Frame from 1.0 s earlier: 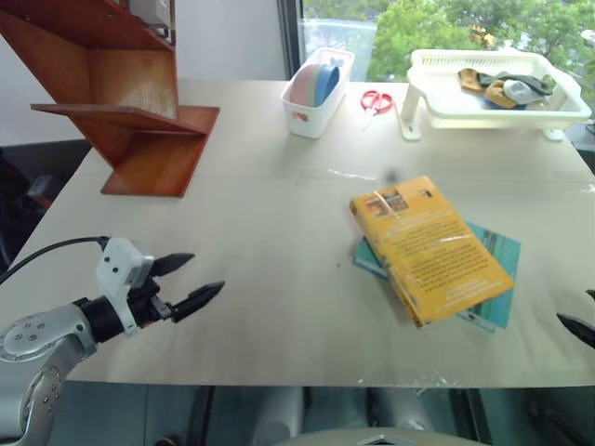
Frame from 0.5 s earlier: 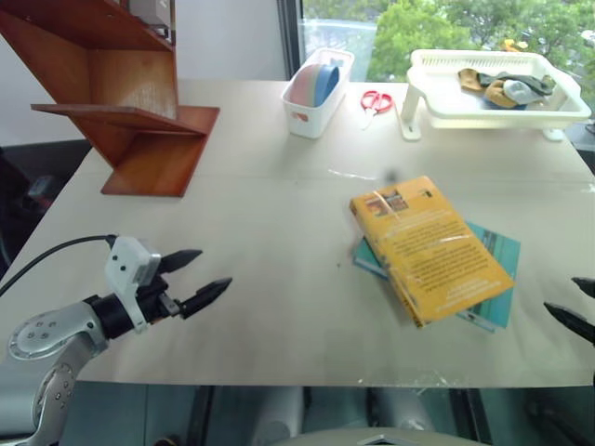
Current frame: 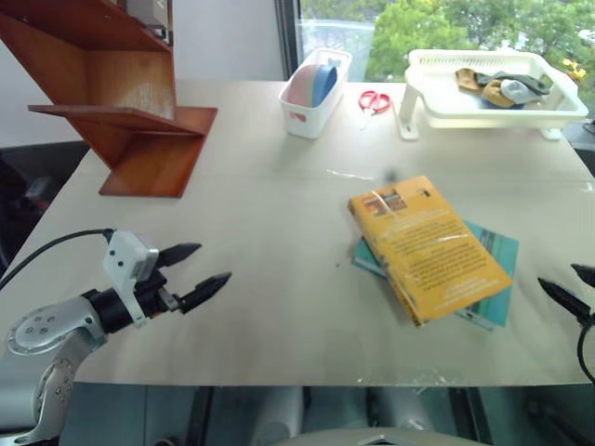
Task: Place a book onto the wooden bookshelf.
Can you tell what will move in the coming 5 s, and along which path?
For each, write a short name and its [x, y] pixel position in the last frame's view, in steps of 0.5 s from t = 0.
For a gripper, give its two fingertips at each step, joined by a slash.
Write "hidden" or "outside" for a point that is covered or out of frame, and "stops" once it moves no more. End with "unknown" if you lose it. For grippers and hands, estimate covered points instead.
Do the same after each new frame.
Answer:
yellow book: [427, 247] [427, 247] [383, 250] [373, 251] [356, 253] [327, 252] [317, 252] [314, 244] [310, 231] [281, 67] [191, 54]
teal book: [439, 260] [439, 260] [392, 260] [385, 260] stops
left gripper: [201, 244]/[232, 272] [194, 209]/[209, 258] [205, 214]/[218, 264] [207, 214]/[220, 263] [217, 220]/[230, 264] [245, 241]/[260, 262] [276, 242]/[276, 256] [285, 240]/[281, 251] [281, 235]/[279, 244] [246, 105]/[240, 98] [167, 50]/[164, 69]
right gripper: [537, 278]/[570, 265] [505, 232]/[535, 234] [438, 245]/[468, 248] [436, 244]/[465, 227] [402, 248]/[427, 216] [374, 236]/[395, 202] [364, 231]/[385, 194] [399, 245]/[410, 200] [460, 268]/[454, 215] [514, 213]/[504, 167] [529, 178]/[515, 136]

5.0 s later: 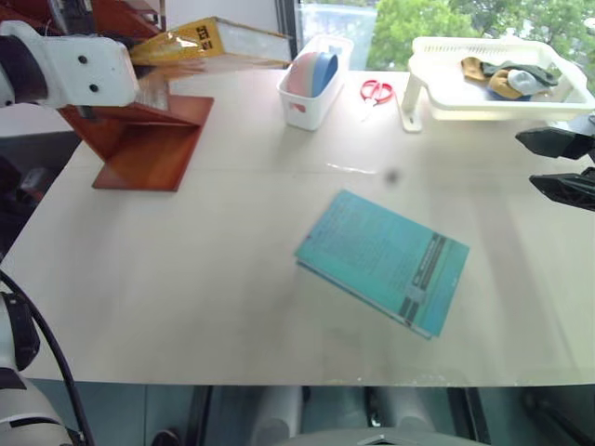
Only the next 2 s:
yellow book: [191, 54] [107, 76] [104, 85] stops
left gripper: [167, 50]/[164, 69] [104, 61]/[102, 82] [73, 69]/[74, 89] [54, 4]/[102, 88] [224, 86]/[271, 114]
right gripper: [529, 178]/[515, 136] [516, 168]/[501, 125] [522, 175]/[509, 134] [538, 167]/[524, 127] [534, 173]/[523, 133]

